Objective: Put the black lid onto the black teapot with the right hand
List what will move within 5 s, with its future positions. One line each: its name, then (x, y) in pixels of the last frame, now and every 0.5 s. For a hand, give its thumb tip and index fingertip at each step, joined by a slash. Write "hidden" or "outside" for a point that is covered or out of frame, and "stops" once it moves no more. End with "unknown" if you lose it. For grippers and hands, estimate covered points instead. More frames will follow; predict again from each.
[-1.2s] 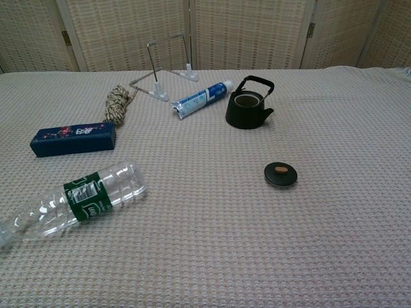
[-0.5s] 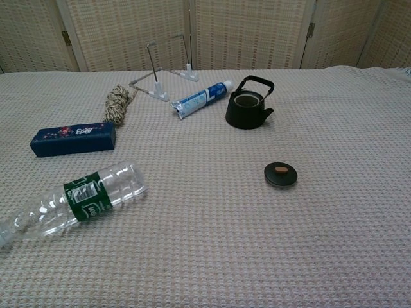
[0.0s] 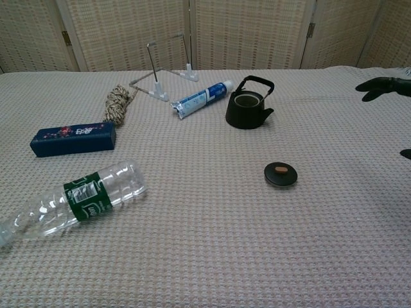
black teapot lid: (281, 175) (281, 175) (281, 175) (280, 173) (280, 174) (282, 175) (283, 163) (272, 109) (260, 89) (255, 90) (249, 96)
right robot hand: (401, 153)/(363, 100) (320, 178)/(285, 135) (296, 185)/(267, 150) (294, 188)/(265, 161) (294, 190)/(264, 166) (289, 190)/(263, 167) (287, 177)/(265, 157) (274, 121)/(257, 102) (258, 100)/(247, 85) (252, 100)/(244, 86) (250, 103)/(240, 83)

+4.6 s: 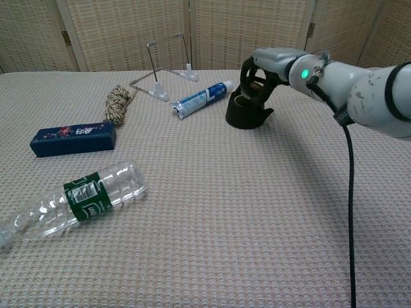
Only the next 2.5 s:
black teapot lid: (254, 90) (248, 97) stops
right robot hand: (251, 101)/(243, 87) (250, 104)/(239, 82) (251, 109)/(238, 91) (255, 116)/(246, 98) (285, 102)/(278, 80) outside

